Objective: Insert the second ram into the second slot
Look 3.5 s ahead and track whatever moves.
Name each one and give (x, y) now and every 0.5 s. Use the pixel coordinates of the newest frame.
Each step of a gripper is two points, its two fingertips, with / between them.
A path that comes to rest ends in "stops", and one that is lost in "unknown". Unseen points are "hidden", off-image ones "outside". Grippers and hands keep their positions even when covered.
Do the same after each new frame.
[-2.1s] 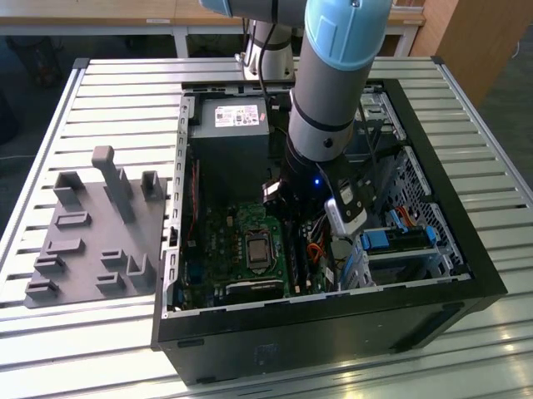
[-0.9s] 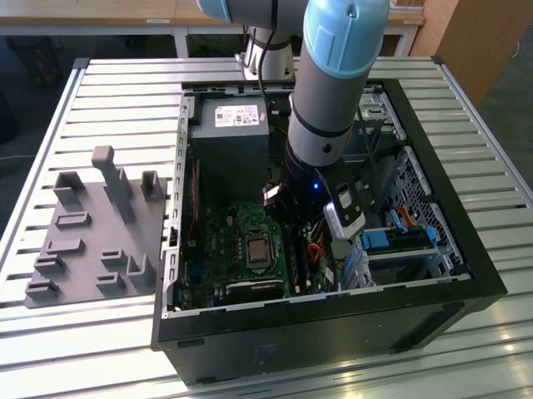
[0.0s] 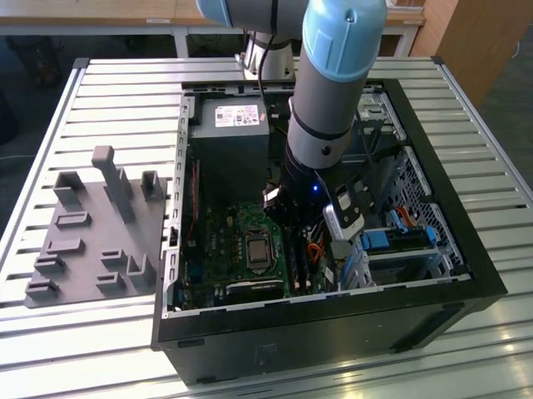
gripper: (292, 259)/(292, 259) (292, 259)/(292, 259) (293, 256)/(293, 256) (293, 251)/(293, 251) (294, 248)/(294, 248) (294, 246)/(294, 246) stops

